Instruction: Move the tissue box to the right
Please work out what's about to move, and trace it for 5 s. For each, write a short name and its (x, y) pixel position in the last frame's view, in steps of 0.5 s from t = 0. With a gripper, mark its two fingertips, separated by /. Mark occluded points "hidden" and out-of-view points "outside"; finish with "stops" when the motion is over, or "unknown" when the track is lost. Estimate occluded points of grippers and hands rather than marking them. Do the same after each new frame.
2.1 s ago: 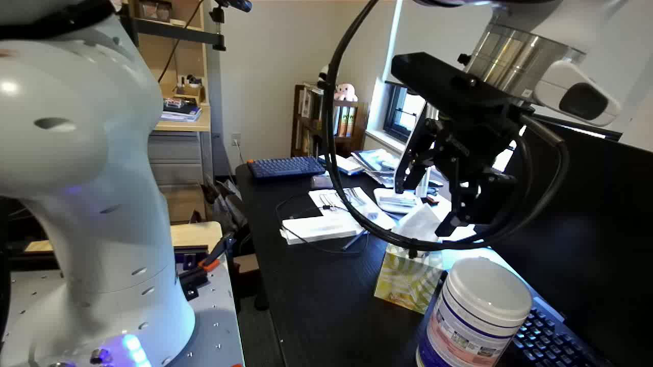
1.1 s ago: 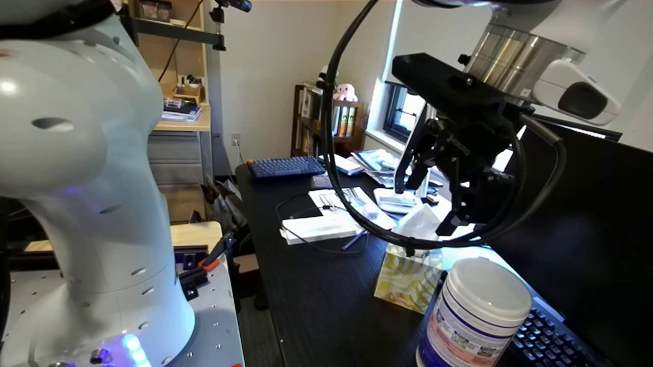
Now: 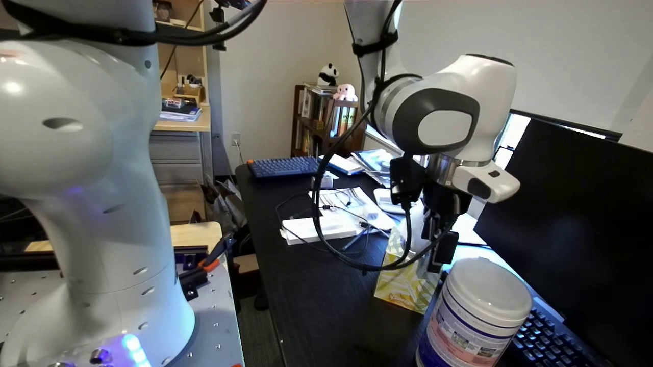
yellow tissue box: (411, 274) (411, 274) (411, 273) (407, 254) (409, 223) (457, 166) (560, 151) (625, 227) (621, 247) (649, 359) hidden
gripper: (432, 270)/(426, 240) (429, 283)/(424, 253) (423, 280)/(419, 260) (419, 270)/(417, 264) (428, 231)/(427, 229) (479, 166)/(477, 165) (602, 147)/(600, 145) outside outside outside outside

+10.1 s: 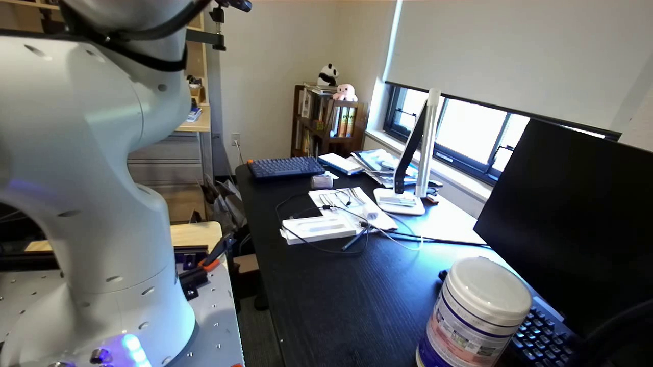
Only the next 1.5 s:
gripper: outside outside outside/(604, 322) (498, 352)/(455, 279)

